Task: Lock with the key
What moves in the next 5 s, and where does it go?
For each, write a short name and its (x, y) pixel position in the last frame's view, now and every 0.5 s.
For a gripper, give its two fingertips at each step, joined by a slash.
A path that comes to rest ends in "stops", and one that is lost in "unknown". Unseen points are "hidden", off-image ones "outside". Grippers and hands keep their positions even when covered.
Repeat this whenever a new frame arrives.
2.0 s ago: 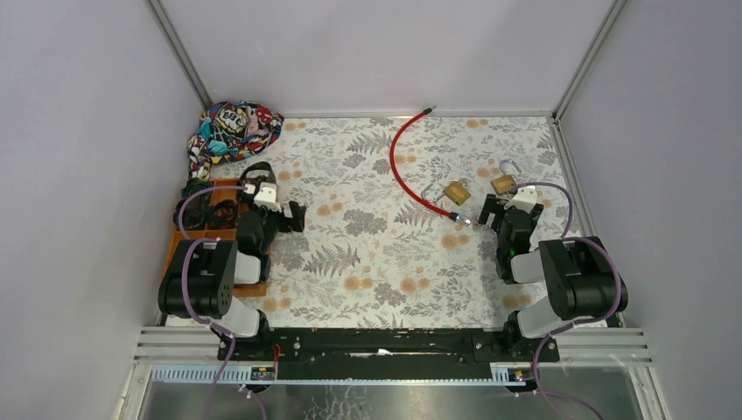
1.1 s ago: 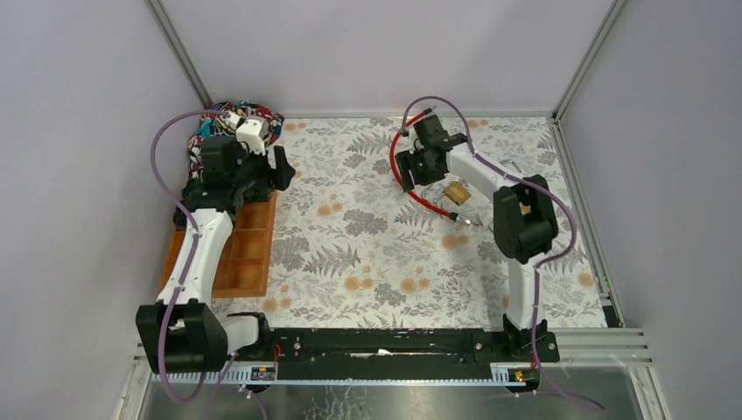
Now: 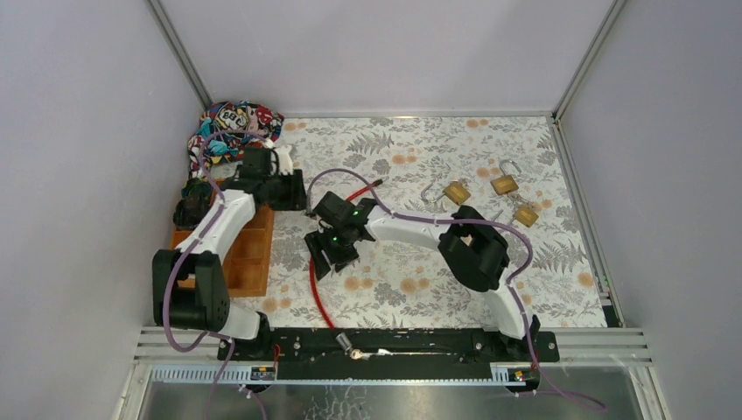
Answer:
red cable lock: (332, 255) (329, 261) (328, 259) (326, 256) (324, 258) (326, 261) (329, 263) (330, 229) (332, 225) stops
small metal keys: (355, 354) (340, 361) (335, 359) (323, 353) (314, 353) (314, 353) (313, 353) (303, 313) (283, 300) (274, 289) (281, 285)
robot's left gripper: (298, 204)/(311, 204) (311, 231)/(328, 239) (319, 233)/(319, 233) (323, 210)/(323, 210) (322, 213)/(322, 213) (321, 203)/(335, 221) (308, 226)/(323, 247) (320, 212)/(322, 214) stops
robot's right gripper: (319, 277)/(337, 269) (359, 212)/(382, 206) (372, 211)/(396, 200) (363, 198)/(375, 180) (366, 212)/(369, 208) (372, 212)/(373, 211) (380, 226)/(380, 225) (377, 221)/(382, 209) (378, 214)/(389, 191) (386, 220)/(394, 199) (385, 222)/(385, 222)

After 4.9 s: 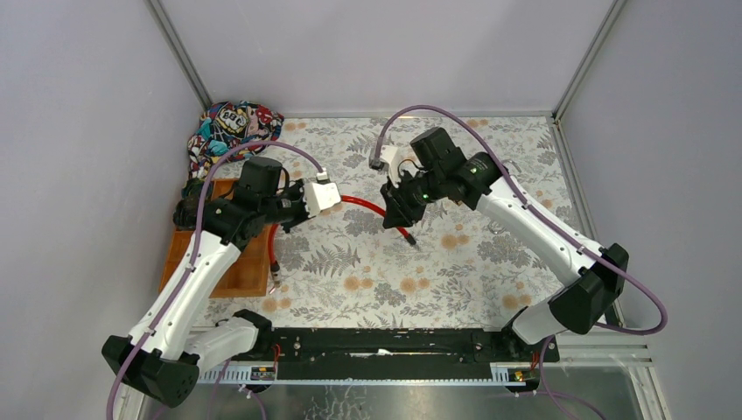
red cable lock: (329, 224) (347, 214) (360, 207) (360, 194) (353, 194) (353, 193) (350, 188) (343, 162) (316, 126) (310, 119) (308, 112)
small metal keys: (276, 288) (295, 278) (321, 270) (338, 259) (327, 272) (334, 273) (328, 265) (339, 251) (355, 208) (355, 199) (355, 197)
robot's left gripper: (315, 210)/(316, 212) (309, 194)/(322, 222) (282, 197)/(295, 231) (305, 241)/(306, 278) (311, 235)/(315, 269) (328, 259)/(325, 294) (335, 261)/(334, 273) (338, 232)/(340, 237) (332, 182)/(334, 183) (327, 172)/(327, 173) (325, 166)/(325, 166)
robot's right gripper: (385, 225)/(387, 220) (390, 211)/(391, 210) (407, 192)/(407, 189) (409, 167)/(410, 164) (402, 155)/(402, 151) (399, 153)/(399, 149) (398, 153)/(398, 150) (385, 148)/(386, 145) (354, 125)/(355, 124) (349, 127)/(351, 126) (346, 125)/(348, 123)

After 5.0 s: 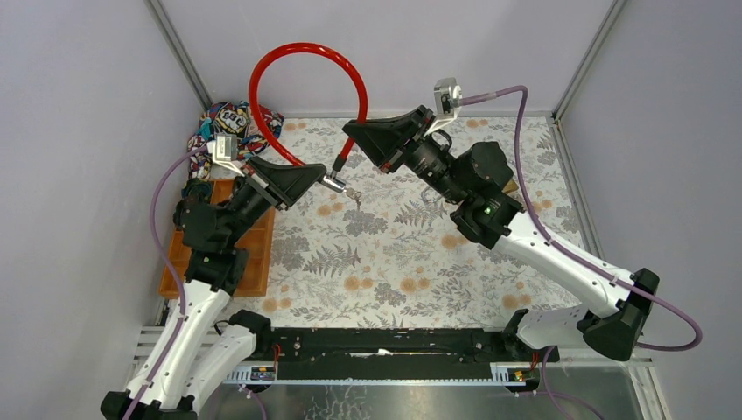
red cable lock: (308, 111) (303, 103) (288, 99) (272, 103) (268, 106) (266, 95) (263, 93) (259, 92) (256, 100) stops
small metal keys: (355, 197) (347, 187) hidden (339, 178) (340, 178) (338, 174) (337, 172) (338, 166) stops
robot's left gripper: (325, 164)/(325, 165) (318, 151)/(318, 151) (312, 147)/(312, 148) (306, 147)/(306, 148) (306, 146)/(305, 147) (304, 138)/(304, 139) (303, 136)/(303, 137) (305, 140)/(305, 140) stops
robot's right gripper: (346, 124)/(347, 123) (340, 126)/(342, 124) (320, 145)/(326, 137) (312, 182)/(330, 148) (349, 166)/(355, 159) (338, 167)/(339, 168) (334, 168)/(334, 168) (338, 161)/(338, 161) (341, 155)/(341, 155) (343, 160)/(343, 159) (352, 198)/(359, 150)

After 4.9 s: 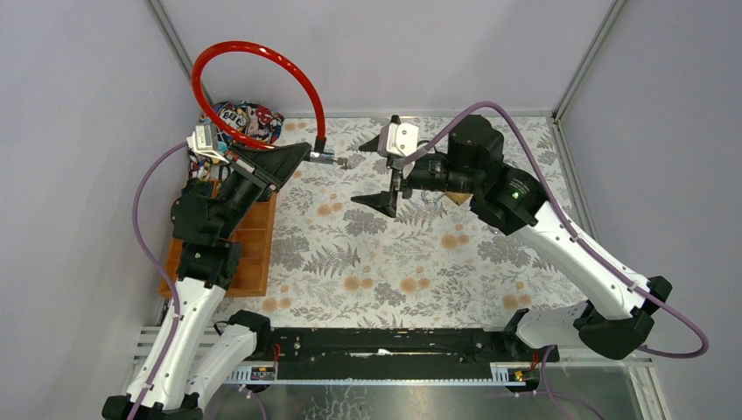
red cable lock: (261, 100) (259, 100) (260, 98) (258, 99) (273, 109) (300, 116) (302, 114) (286, 143) stops
small metal keys: (343, 162) (340, 166) (341, 170) (341, 171) (349, 175) (370, 178) (380, 187) (388, 205) (388, 247) (384, 258) (384, 258)
robot's left gripper: (308, 142)/(308, 142) (308, 143)/(308, 142) (307, 143)/(307, 143) (305, 142)/(305, 142) (310, 147)/(310, 147) (320, 155)/(321, 155) (310, 148)/(311, 149) (286, 139)/(288, 141) (296, 166)/(297, 167) stops
robot's right gripper: (352, 196)/(359, 149) (334, 166)/(341, 145) (334, 167)/(339, 154) (334, 169)/(339, 156) (340, 169)/(340, 169) (366, 177)/(366, 177) (380, 180)/(380, 180) (399, 204)/(399, 204) (393, 255)/(393, 255) (386, 254)/(388, 254) (372, 198)/(392, 185)

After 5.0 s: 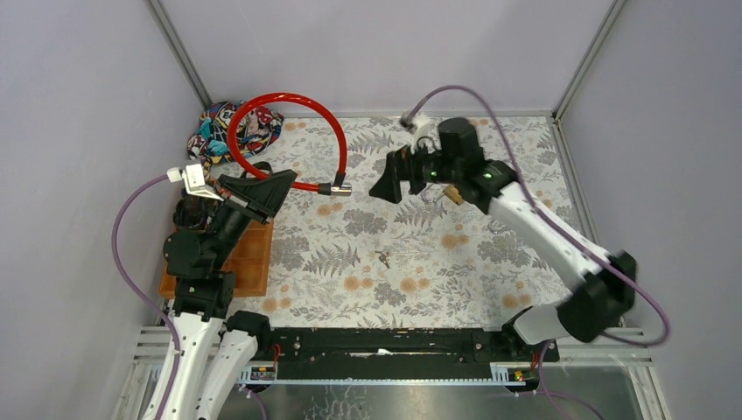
red cable lock: (289, 144) (294, 150) (332, 181) (368, 238) (378, 252) stops
brass padlock: (450, 193) (450, 193) hidden (450, 193) (450, 193) (450, 193) (451, 191) (445, 195) (419, 210) (386, 212) (370, 211)
robot's left gripper: (295, 170)/(296, 170) (299, 174)/(300, 174) (302, 195)/(318, 198) (288, 209)/(308, 205) (286, 208)/(306, 206) (284, 207)/(306, 207) (285, 205)/(307, 205) (284, 203)/(309, 206) (298, 211)/(322, 232) (351, 219)/(356, 252) (353, 209)/(354, 215)
robot's right gripper: (370, 193)/(391, 178) (327, 154)/(343, 128) (353, 150)/(355, 149) (388, 248)/(390, 247) (395, 222)/(424, 214) (454, 196)/(481, 186) (451, 203)/(473, 193) (454, 199)/(467, 194) (421, 217)/(435, 213) (389, 221)/(403, 217) (370, 223)/(383, 217)

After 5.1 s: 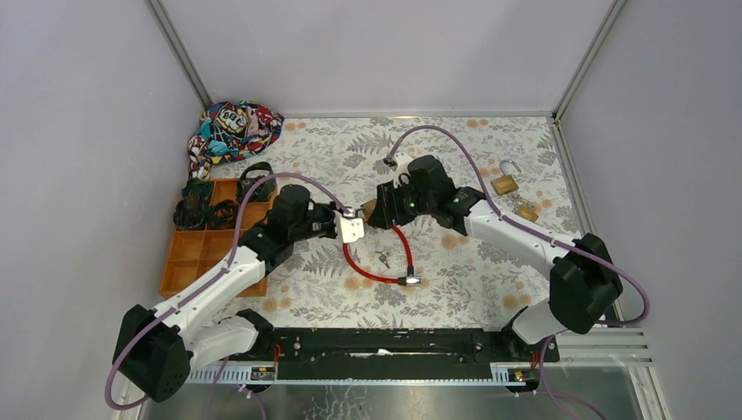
brass padlock: (368, 211) (363, 210) (374, 205) (376, 202) (376, 202) (375, 202) (377, 202) (378, 201) (381, 197) (385, 187) (387, 180)
robot's left gripper: (353, 212)/(353, 212) (355, 213)/(356, 213) (364, 211)/(364, 211) (366, 206)/(366, 206) (362, 201)/(365, 209) (355, 201)/(357, 209) (352, 206)/(355, 220) (360, 212)/(360, 215) (365, 212)/(365, 212) (369, 198)/(369, 198) (377, 193)/(377, 193)
robot's right gripper: (370, 221)/(383, 215) (386, 206)/(401, 187) (389, 216)/(386, 192) (378, 211)/(375, 202) (377, 207)/(375, 203) (379, 209)/(377, 205) (381, 207)/(380, 203) (382, 207)/(381, 202) (383, 204)/(382, 198) (383, 192)/(382, 186) (382, 185)/(381, 178)

